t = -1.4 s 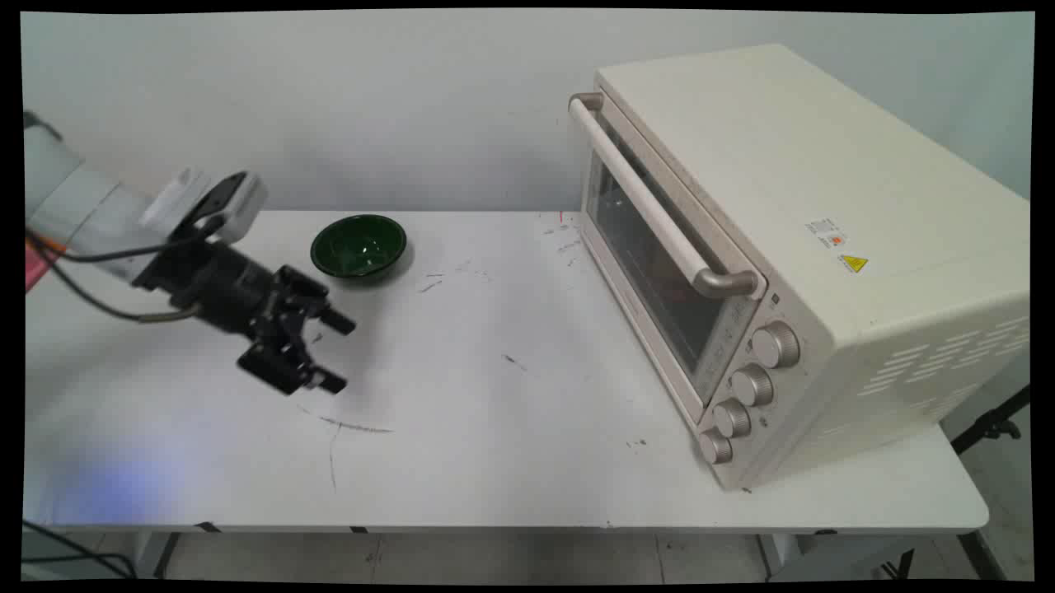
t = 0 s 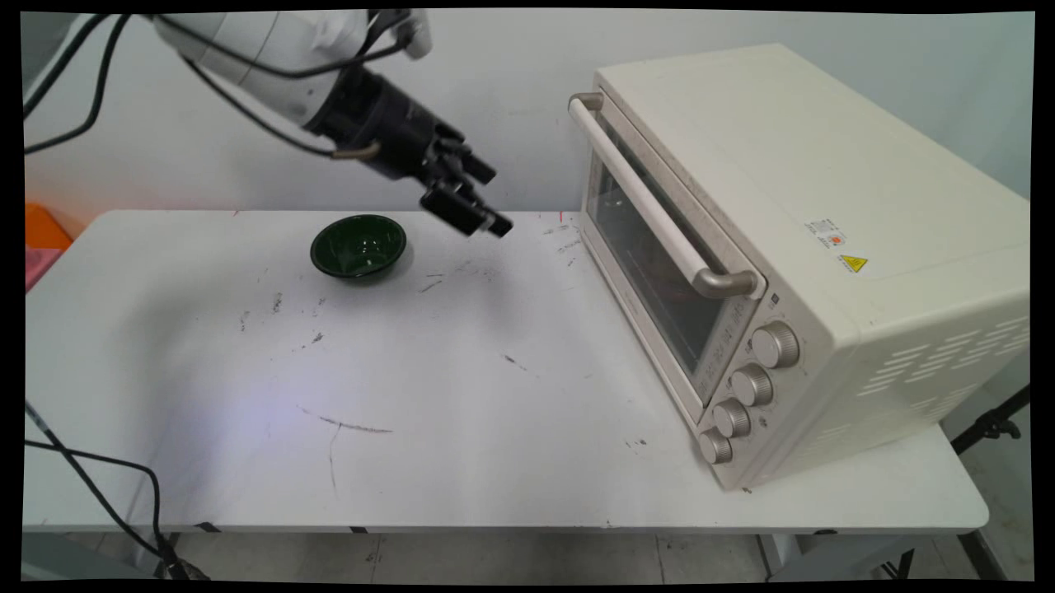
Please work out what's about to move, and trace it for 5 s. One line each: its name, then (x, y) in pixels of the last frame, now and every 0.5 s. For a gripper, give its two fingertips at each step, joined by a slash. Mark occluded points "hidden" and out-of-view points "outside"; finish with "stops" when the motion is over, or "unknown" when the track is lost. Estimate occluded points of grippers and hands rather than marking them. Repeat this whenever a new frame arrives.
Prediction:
toaster oven glass door with handle: (658, 247) (658, 247) (658, 247) (658, 247) (658, 247) (656, 248) (645, 251) (630, 257) (608, 268) (587, 280) (570, 294)
black robot gripper: (508, 229)/(493, 176) (560, 184)/(537, 131) (603, 155)/(580, 111) (619, 144)/(597, 111) (630, 150)/(612, 124) (633, 159)/(620, 140) (618, 171)/(606, 154) (596, 187)/(585, 171) (560, 208)/(550, 193) (525, 230)/(517, 215) (498, 250)/(491, 237)

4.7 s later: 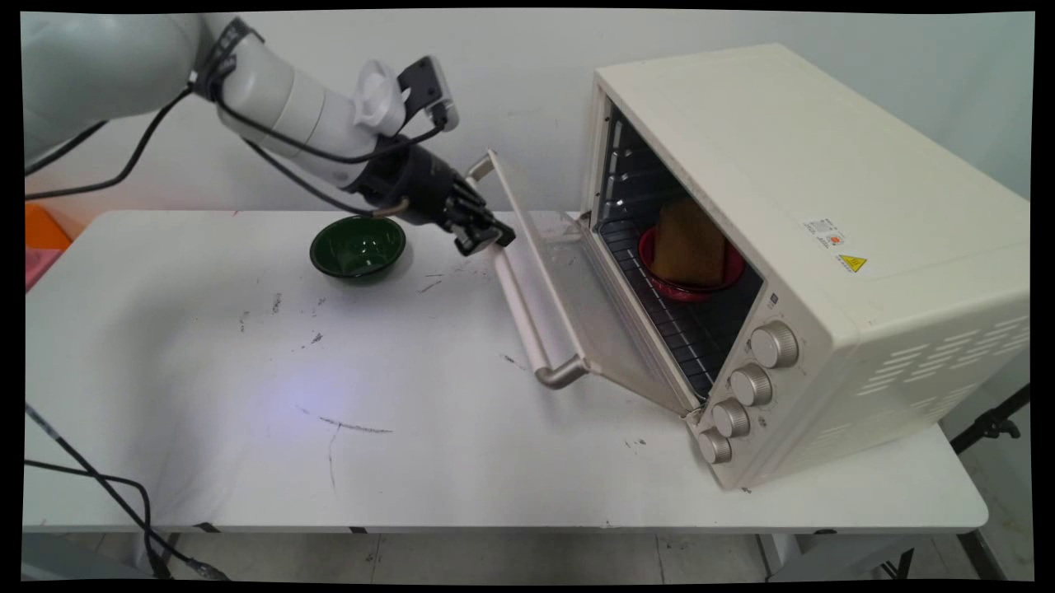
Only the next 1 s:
toaster oven glass door with handle: (579, 287) (563, 301) (556, 313)
black robot gripper: (511, 239)/(503, 226) (487, 260)/(481, 247) (475, 277)/(470, 264)

